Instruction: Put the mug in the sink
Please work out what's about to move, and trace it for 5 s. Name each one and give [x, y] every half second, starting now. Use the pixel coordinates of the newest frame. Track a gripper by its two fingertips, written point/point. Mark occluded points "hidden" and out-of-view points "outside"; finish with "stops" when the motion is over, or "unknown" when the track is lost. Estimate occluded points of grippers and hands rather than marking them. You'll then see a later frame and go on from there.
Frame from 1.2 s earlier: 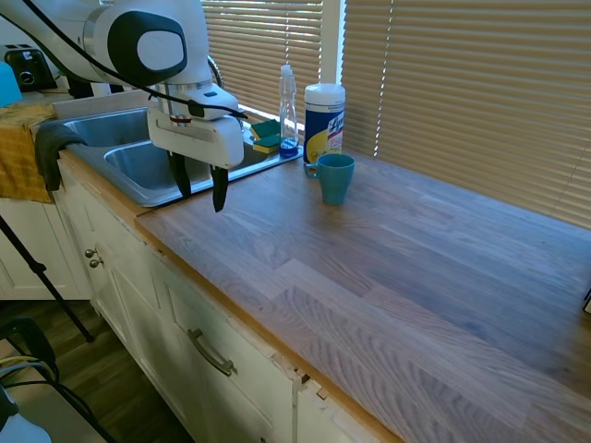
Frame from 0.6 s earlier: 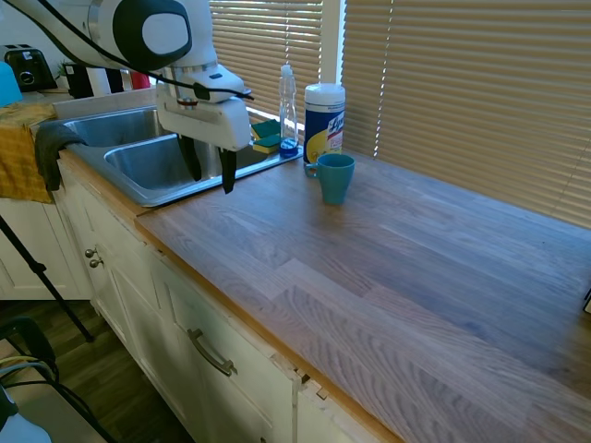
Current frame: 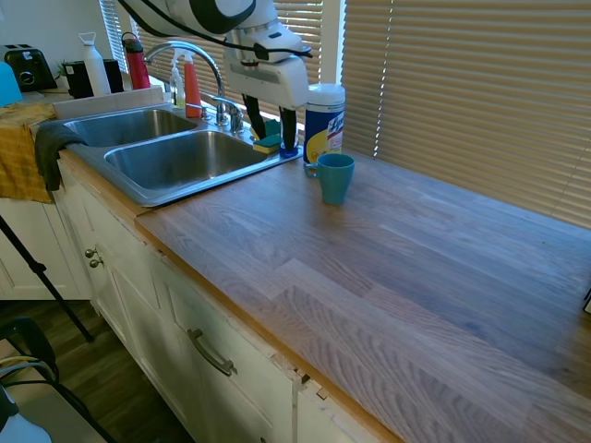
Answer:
teal mug: [333, 177] [333, 177] [333, 177] [333, 177] [331, 177] [328, 177] [327, 174] [283, 141] [231, 126] [206, 128] [209, 158]
gripper: [293, 146]/[268, 135] [323, 146]/[301, 135] [332, 164]/[311, 154] [330, 179]/[310, 168] [326, 179]/[312, 171] [324, 177]/[317, 173] [322, 172]/[321, 171] [287, 141]/[287, 141] [222, 126]/[222, 126] [204, 130]/[204, 130] [202, 157]/[202, 157]

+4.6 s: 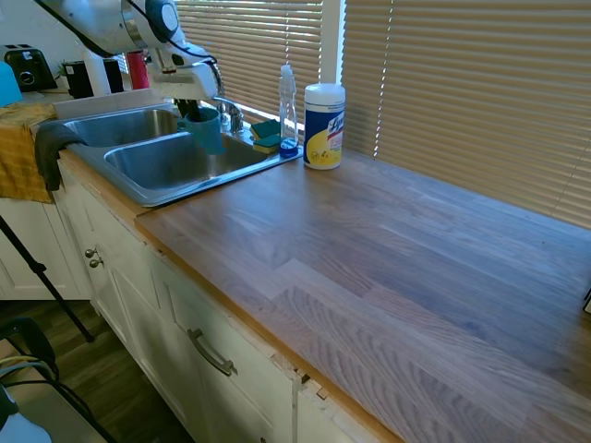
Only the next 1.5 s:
teal mug: [203, 129] [211, 165] hidden hidden
gripper: [198, 131]/[198, 131] [207, 166]/[207, 166] [215, 192]/[215, 192] [213, 194]/[213, 194]

